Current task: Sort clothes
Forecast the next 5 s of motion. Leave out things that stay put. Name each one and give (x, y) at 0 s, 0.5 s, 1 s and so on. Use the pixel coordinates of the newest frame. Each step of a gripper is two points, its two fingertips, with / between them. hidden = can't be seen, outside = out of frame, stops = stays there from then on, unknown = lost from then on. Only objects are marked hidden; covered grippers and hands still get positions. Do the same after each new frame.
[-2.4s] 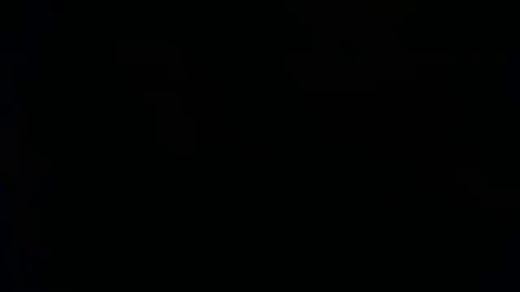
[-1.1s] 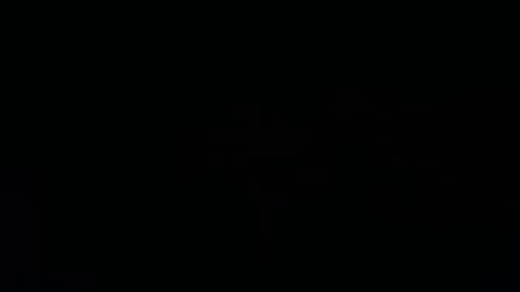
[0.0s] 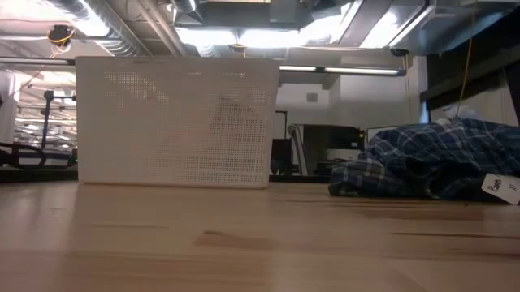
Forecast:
grey garment: hidden (242, 18) (207, 58) hidden hidden hidden hidden hidden hidden hidden hidden
left gripper: outside (203, 11)/(197, 3) (187, 23)/(180, 15) (182, 35)/(172, 34) (179, 48)/(168, 53) (188, 86)/(177, 88) (193, 84)/(184, 87) (181, 19)/(175, 10) (172, 25)/(176, 12) (175, 25)/(179, 12) (177, 22)/(180, 9)
right gripper: outside (264, 10)/(272, 2) (241, 37)/(250, 40) (267, 36)/(274, 37) (297, 11)/(304, 13) outside (313, 10)/(331, 14) (379, 53)/(397, 54) (432, 116)/(465, 130) (427, 141)/(451, 164) (408, 149)/(419, 167)

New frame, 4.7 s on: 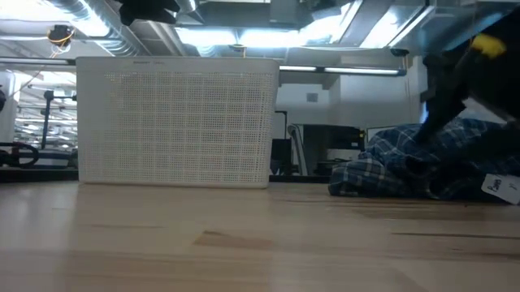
blue plaid pants: (440, 163) (426, 158) (412, 155) (396, 153) (380, 151) stops
left gripper: (176, 23)/(180, 10) (177, 22)/(180, 9) (180, 19)/(182, 7) (184, 15)/(185, 4) (188, 11)/(188, 2) (235, 20)/(235, 5) (272, 31)/(272, 11) (276, 43)/(275, 23) (280, 56)/(277, 35) (292, 43)/(290, 28) (307, 23)/(305, 16)
right gripper: (415, 143)/(431, 169) (403, 154)/(411, 165) outside outside outside outside outside outside outside outside outside

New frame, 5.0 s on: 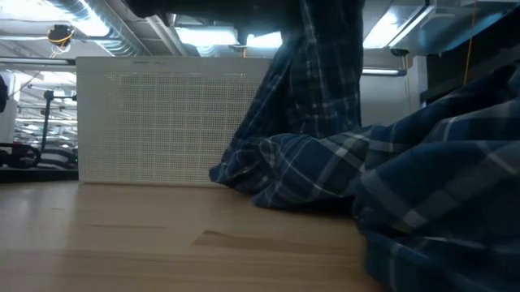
blue plaid pants: (378, 151) (372, 147) (329, 135) (257, 132) (224, 133) (201, 133) (187, 134) stops
left gripper: (307, 23)/(305, 16) (298, 4)/(296, 3) outside (203, 8)/(200, 4) (199, 31)/(194, 29) (194, 60)/(188, 61) (199, 51)/(192, 54) (197, 62)/(190, 65) (189, 85)/(181, 88) (200, 33)/(191, 38) (118, 24)/(76, 26)
right gripper: outside outside outside outside outside outside (353, 14)/(359, 10) (353, 16)/(359, 12) (352, 17)/(357, 13) (351, 16)/(357, 12) (354, 36)/(360, 38)

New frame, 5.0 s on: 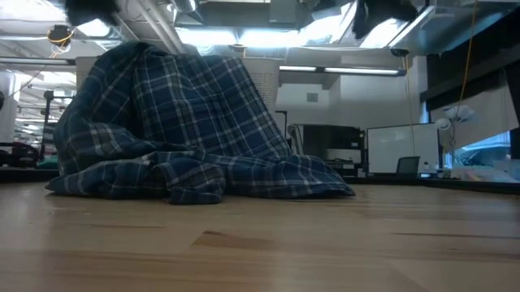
blue plaid pants: (187, 134) (187, 134) (187, 134) (187, 134) (198, 134) (197, 128) (189, 69) (186, 70) (182, 69) (173, 61) (166, 59)
left gripper: (118, 24)/(76, 26) (81, 60)/(60, 58) (51, 101)/(45, 96) (34, 175)/(20, 174) (122, 169)/(97, 174) (180, 149)/(167, 156) (187, 57)/(177, 65) (186, 68)/(174, 74) (183, 69)/(172, 72) (174, 31)/(167, 33) (158, 15)/(152, 17)
right gripper: (354, 36)/(360, 38) (343, 80)/(349, 86) (334, 124)/(339, 135) (327, 147)/(331, 157) (278, 152)/(286, 164) (218, 134)/(226, 146) (213, 36)/(221, 46) (218, 50)/(226, 57) (234, 54)/(242, 57) (280, 24)/(287, 26) (277, 27)/(285, 29)

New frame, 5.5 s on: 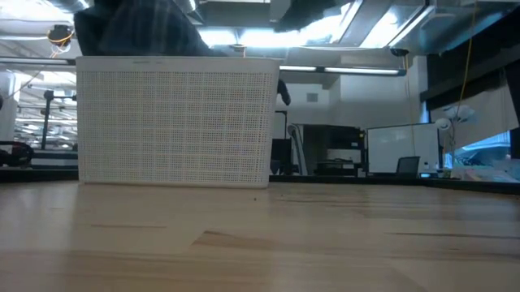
white perforated basket: (176, 122) (165, 121) (158, 121) stops
blue plaid pants: (158, 57) (153, 66) (150, 72) (149, 73) (150, 76) (154, 85) (150, 79) (145, 72) (139, 73) (147, 70) (157, 64)
left gripper: (142, 0)/(136, 2) (152, 30)/(144, 33) (146, 50)/(135, 52) (128, 28)/(99, 32) (155, 31)/(131, 34) (174, 78)/(155, 79) (168, 61)/(155, 63) (158, 39)/(151, 40) (156, 58)/(147, 59) (164, 39)/(155, 41) (174, 11)/(167, 12)
right gripper: (274, 30)/(282, 32) (261, 57)/(268, 60) (243, 64)/(249, 67) (218, 43)/(225, 46) (237, 14)/(242, 18) (252, 15)/(256, 19) (261, 14)/(265, 18) (271, 10)/(275, 14) (286, 2)/(291, 4) (292, 1)/(297, 3) (296, 1)/(301, 4)

